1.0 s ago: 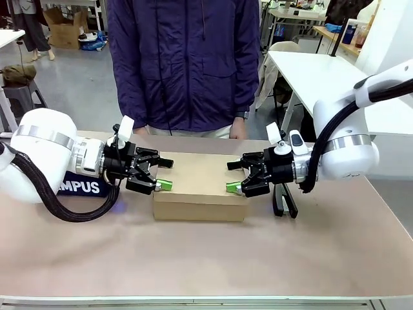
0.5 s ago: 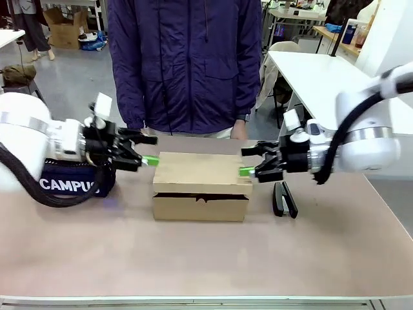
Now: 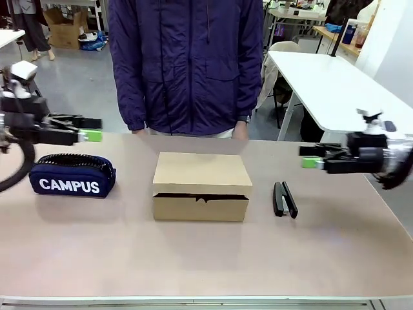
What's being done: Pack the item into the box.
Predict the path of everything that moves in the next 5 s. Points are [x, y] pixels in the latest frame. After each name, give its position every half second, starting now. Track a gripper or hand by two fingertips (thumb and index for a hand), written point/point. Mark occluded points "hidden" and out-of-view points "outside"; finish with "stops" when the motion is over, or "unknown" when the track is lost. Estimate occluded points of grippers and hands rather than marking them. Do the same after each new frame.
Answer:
brown cardboard box: [201, 187] [201, 187] [201, 187] [201, 187] [201, 187] [201, 187] [202, 179] [201, 168] [200, 171] [199, 173] [198, 175]
hand on the left: [148, 145]/[143, 154] [152, 144]/[147, 153] [159, 142]/[155, 152] [164, 141]/[160, 151] [164, 133]/[160, 142] [166, 116]/[160, 127] [174, 135]/[170, 157] [193, 119]/[191, 131] [183, 128]/[178, 139] [172, 137]/[166, 148] [167, 142]/[160, 151]
hand on the right: [232, 141]/[237, 150] [233, 141]/[238, 151] [237, 142]/[241, 151] [242, 142]/[245, 151] [244, 134]/[247, 143] [250, 122]/[251, 132] [244, 158]/[237, 184] [224, 163]/[220, 190] [225, 158]/[228, 179] [226, 153]/[236, 168] [226, 151]/[241, 162]
robot's left gripper: [103, 137]/[104, 123] [30, 146]/[33, 150] outside [2, 149]/[5, 154] stops
robot's right gripper: [296, 151]/[300, 161] [360, 172]/[370, 168] [374, 178]/[384, 168] stops

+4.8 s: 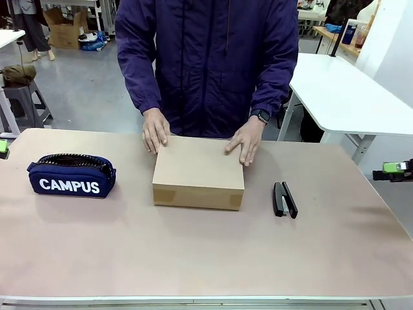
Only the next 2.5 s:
hand on the left: [166, 143]/[158, 152] [169, 140]/[163, 150] [173, 140]/[169, 149] [179, 144]/[176, 151] [166, 111]/[165, 119] [158, 143]/[154, 152]
hand on the right: [226, 150]/[241, 162] [224, 153]/[239, 163] [220, 153]/[232, 161] [214, 145]/[217, 155] [228, 114]/[228, 123] [234, 141]/[238, 150]

